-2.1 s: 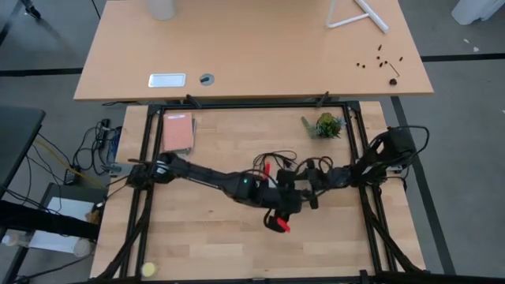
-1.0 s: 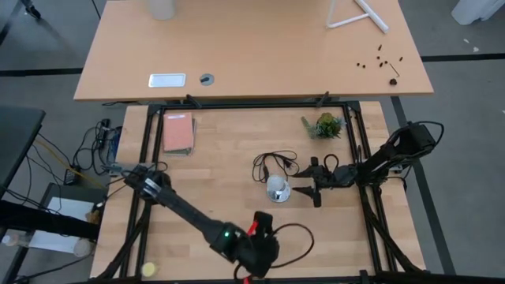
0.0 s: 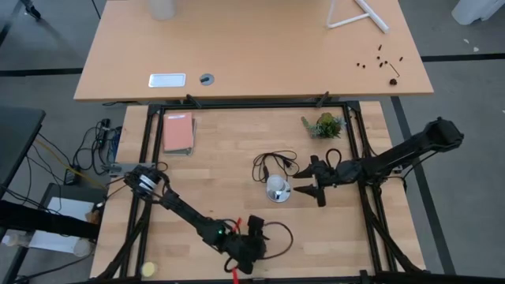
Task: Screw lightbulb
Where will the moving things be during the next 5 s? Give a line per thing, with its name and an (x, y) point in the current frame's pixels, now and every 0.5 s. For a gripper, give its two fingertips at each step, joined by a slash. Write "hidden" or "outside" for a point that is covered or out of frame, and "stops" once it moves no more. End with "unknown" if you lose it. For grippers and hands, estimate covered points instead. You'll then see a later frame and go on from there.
robot's left gripper: (269, 239)/(267, 249) (260, 212)/(262, 222) (265, 187)/(270, 201) (267, 182)/(272, 196) (268, 180)/(272, 192) (270, 180)/(273, 189) stops
robot's right gripper: (293, 188)/(292, 177) (295, 184)/(296, 170) (291, 186)/(291, 170) (290, 186)/(287, 167) (287, 183)/(283, 165) (287, 183)/(283, 165) (287, 185)/(284, 167) (287, 186)/(284, 168) (285, 188)/(283, 170) (283, 194)/(279, 174) (282, 197)/(277, 178)

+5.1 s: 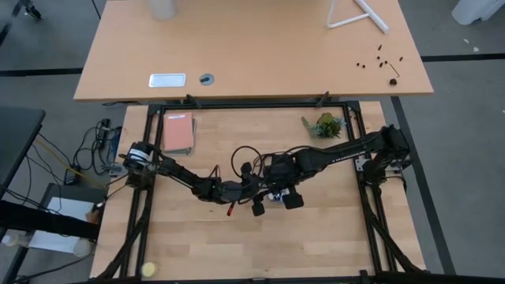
robot's left gripper: (273, 179)/(276, 187) (273, 180)/(275, 187) (271, 186)/(273, 194) (268, 185)/(272, 197) (272, 185)/(276, 197) (278, 182)/(283, 194) (279, 182)/(283, 190) (279, 179)/(284, 191) (285, 183)/(290, 194) stops

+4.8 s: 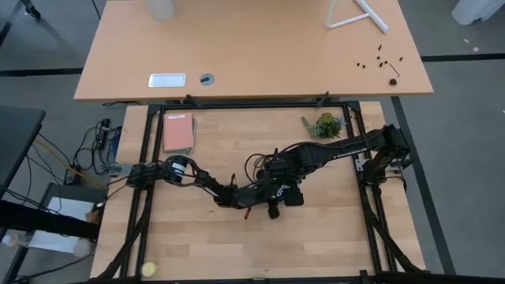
robot's right gripper: (286, 193)/(285, 179) (287, 194)/(286, 180) (287, 195)/(286, 182) (277, 197)/(276, 183) (279, 199)/(277, 184) (283, 198)/(280, 181) (282, 199)/(279, 183) (282, 193)/(279, 179) (283, 194)/(278, 181) (276, 193)/(279, 180) (273, 192)/(280, 181)

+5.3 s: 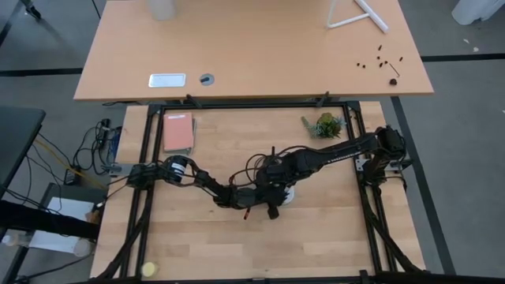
robot's left gripper: (285, 184)/(289, 192) (285, 184)/(289, 192) (285, 184)/(289, 192) (285, 184)/(289, 192) (285, 184)/(289, 192) (286, 184)/(289, 193) (285, 185)/(289, 197) (280, 183)/(284, 195) (281, 186)/(284, 199) (272, 183)/(275, 196) (271, 183)/(273, 193)
robot's right gripper: (273, 191)/(280, 178) (273, 193)/(280, 176) (277, 196)/(281, 178) (276, 199)/(279, 180) (281, 193)/(284, 175) (277, 197)/(279, 179) (276, 197)/(279, 178) (277, 197)/(279, 178) (278, 197)/(280, 178) (279, 196)/(281, 177) (281, 201)/(282, 182)

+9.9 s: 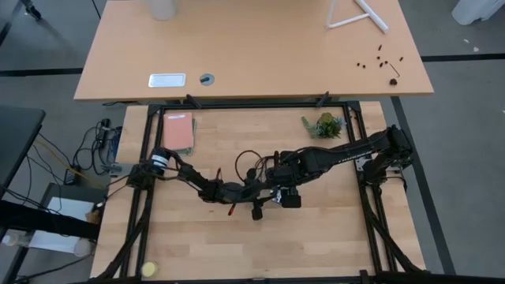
robot's left gripper: (276, 188)/(277, 195) (278, 187)/(280, 197) (282, 186)/(285, 199) (287, 190)/(289, 200) (289, 195)/(290, 204) (291, 197)/(291, 206) (291, 196)/(291, 206) (291, 195)/(291, 205) (290, 192)/(292, 202) stops
robot's right gripper: (283, 191)/(282, 176) (282, 194)/(282, 179) (280, 195)/(280, 180) (281, 194)/(280, 180) (286, 200)/(280, 187) (287, 204)/(278, 192) (288, 207)/(278, 196) (286, 205)/(279, 192) (283, 200)/(282, 186) (282, 198)/(286, 185) (280, 197)/(289, 186)

